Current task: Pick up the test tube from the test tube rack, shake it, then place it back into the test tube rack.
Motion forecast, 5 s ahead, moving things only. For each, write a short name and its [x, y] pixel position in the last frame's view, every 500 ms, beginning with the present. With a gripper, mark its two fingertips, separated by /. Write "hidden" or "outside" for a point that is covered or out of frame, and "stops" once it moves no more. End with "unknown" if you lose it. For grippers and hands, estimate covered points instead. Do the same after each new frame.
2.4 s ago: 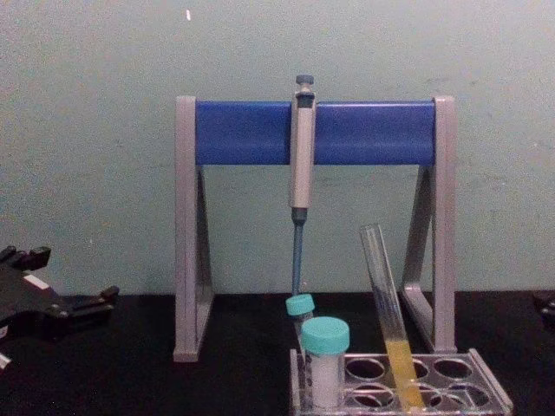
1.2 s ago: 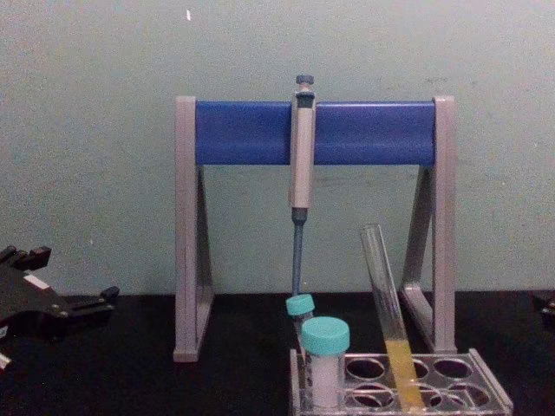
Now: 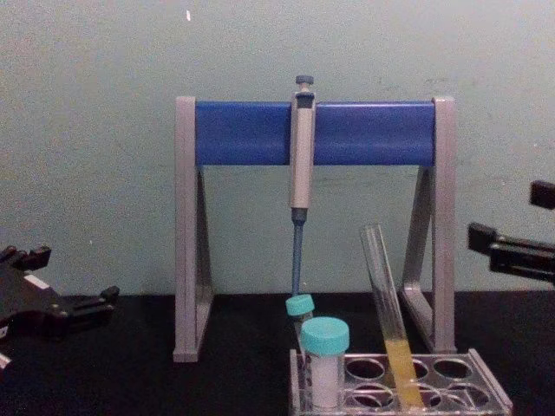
robot's right gripper: [472, 232]/[533, 189] [411, 258]/[465, 216] [373, 288]/[421, 248] [359, 286]/[406, 249] [356, 287]/[404, 252] [350, 284]/[398, 251] [350, 284]/[398, 250] [350, 283]/[398, 250] [365, 272]/[384, 259] [370, 270]/[382, 261] [369, 270]/[381, 262]

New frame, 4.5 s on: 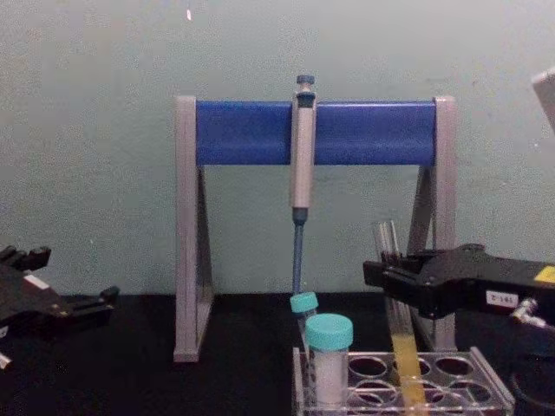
glass test tube with yellow liquid: [401, 322] [401, 322] [404, 295] [427, 197] [439, 192] [423, 192] [449, 210] [475, 203] [426, 179] [468, 196] [476, 175]
robot's right gripper: [370, 270]/[382, 261] [369, 270]/[381, 262] [375, 234]/[387, 227] [408, 141]/[421, 137] [426, 132]/[440, 128] [410, 130]/[424, 126] [422, 143]/[433, 138] [463, 145]/[476, 136] [398, 118]/[410, 115] [442, 125]/[453, 121] [460, 113]/[473, 107]

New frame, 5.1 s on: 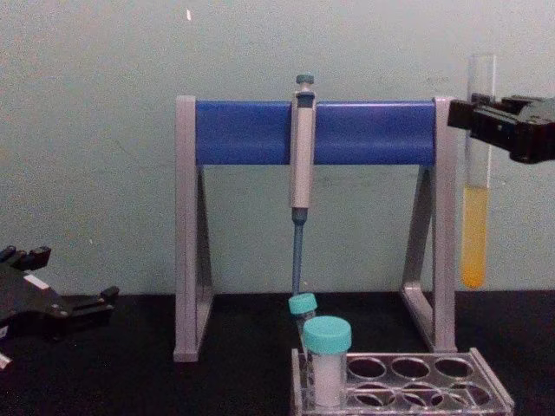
glass test tube with yellow liquid: [478, 171] [426, 172] [448, 192] [493, 191] [459, 178] [433, 174] [438, 211] [428, 246] [419, 262] [415, 274] [413, 289]
robot's right gripper: [455, 109]/[468, 103] [407, 105]/[420, 102] [427, 118]/[438, 115] [468, 127]/[481, 121] [433, 116]/[448, 110] [414, 104]/[427, 103] [423, 126]/[435, 123] [404, 189]/[416, 184] [399, 197]/[411, 192] [394, 209]/[406, 203] [390, 228]/[402, 222]

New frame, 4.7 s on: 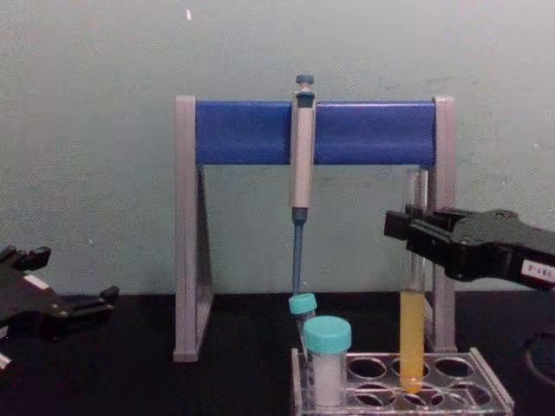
glass test tube with yellow liquid: [414, 281] [412, 294] [410, 308] [410, 318] [410, 324] [405, 325] [399, 324] stops
robot's right gripper: [392, 219]/[404, 213] [389, 234]/[401, 228] [388, 245]/[399, 238] [387, 262]/[398, 255] [387, 267]/[398, 260] [387, 268]/[398, 261] [380, 270]/[401, 257] [369, 277]/[412, 250] [370, 269]/[417, 240] [446, 138]/[514, 123] [514, 221]/outside

